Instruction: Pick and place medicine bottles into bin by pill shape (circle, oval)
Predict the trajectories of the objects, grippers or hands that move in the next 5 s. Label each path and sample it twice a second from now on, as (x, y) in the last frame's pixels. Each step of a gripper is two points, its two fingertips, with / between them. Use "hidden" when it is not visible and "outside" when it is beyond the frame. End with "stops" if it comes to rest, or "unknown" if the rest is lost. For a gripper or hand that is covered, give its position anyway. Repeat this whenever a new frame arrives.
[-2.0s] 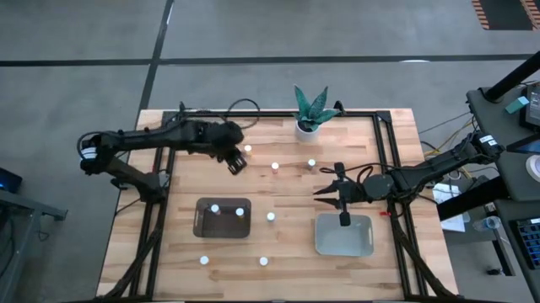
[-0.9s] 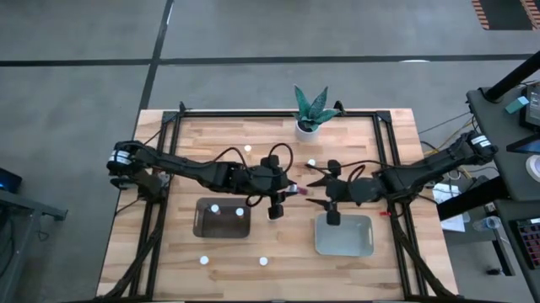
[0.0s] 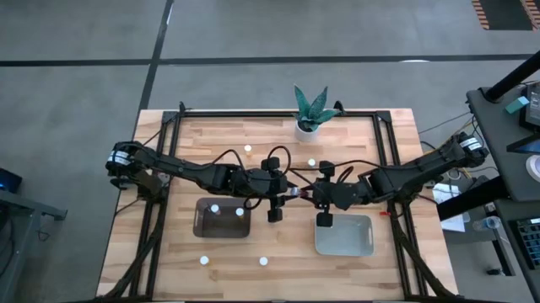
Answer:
bottle of red pills: (300, 193) (306, 197) hidden (342, 232) hidden hidden hidden hidden hidden hidden hidden
robot's left gripper: (297, 188)/(297, 196) (293, 184)/(293, 197) (287, 181)/(287, 194) (287, 180)/(288, 194) (287, 180)/(287, 194) (287, 180)/(287, 194) (287, 180)/(287, 194) (286, 185)/(286, 199) (278, 200)/(278, 214) (268, 242)/(267, 255) (261, 260)/(260, 273)
robot's right gripper: (300, 196)/(301, 191) (313, 206)/(314, 200) (338, 232)/(338, 226) (345, 236)/(345, 230) (345, 234)/(345, 229) (345, 234)/(345, 228) (345, 236)/(345, 227) (338, 240)/(337, 232) (322, 232)/(321, 224) (311, 233)/(309, 225) (310, 233)/(309, 225)

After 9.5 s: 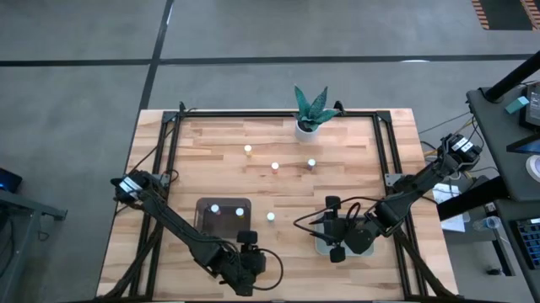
bottle of orange pills: hidden hidden hidden hidden (254, 258) (230, 229) (227, 221) stops
robot's left gripper: (263, 259)/(262, 270) (262, 257)/(261, 268) (263, 259)/(262, 267) (263, 260)/(262, 266) (256, 254)/(255, 261) (231, 225)/(231, 232) (226, 215)/(227, 221) (227, 214)/(228, 219) (226, 213)/(228, 221) (226, 215)/(228, 224) (235, 229)/(233, 240)

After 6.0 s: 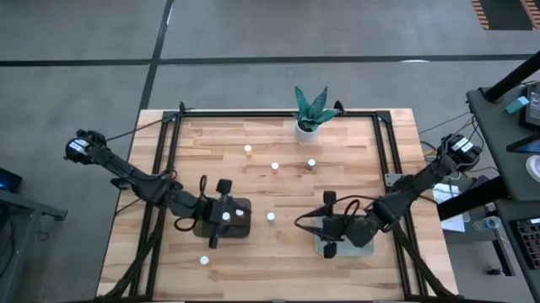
robot's left gripper: (252, 214)/(249, 225) (250, 205)/(248, 216) (233, 179)/(233, 190) (221, 167)/(223, 178) (219, 165)/(221, 176) stops
robot's right gripper: (301, 226)/(301, 217) (294, 211)/(295, 203) (284, 191)/(285, 183) (279, 163)/(281, 155) (268, 158)/(269, 150) (254, 150)/(255, 143) (249, 143)/(250, 136) (248, 147)/(249, 138) stops

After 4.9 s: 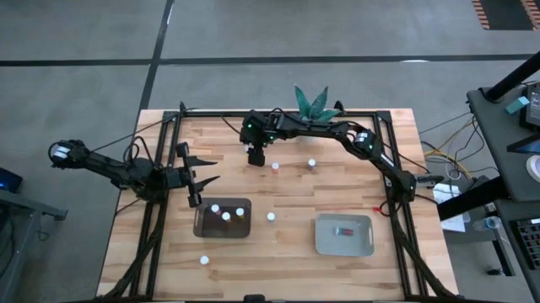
bottle of yellow pills: (248, 151) (248, 151) (248, 151) (248, 151) hidden hidden (235, 221) (235, 225) (235, 225) hidden hidden
robot's right gripper: (247, 150)/(248, 141) (247, 151)/(248, 143) (247, 150)/(248, 145) (246, 152)/(246, 147) (244, 178)/(243, 173) (238, 203)/(238, 196) (235, 221)/(234, 214) (233, 225)/(232, 219) stops

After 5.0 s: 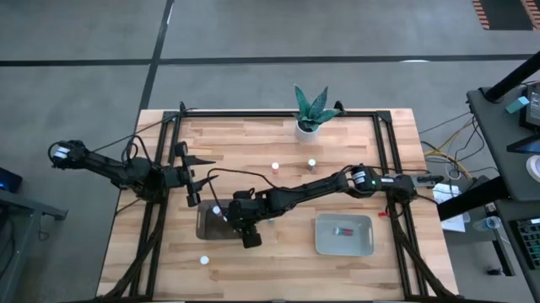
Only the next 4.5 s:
robot's right gripper: (235, 229)/(234, 220) (241, 226)/(238, 216) (256, 228)/(254, 218) (270, 222)/(269, 211) (294, 191)/(298, 182) (311, 166)/(319, 160) (307, 158)/(315, 154) (306, 160)/(316, 155) (305, 163)/(314, 158) (307, 162)/(312, 159)

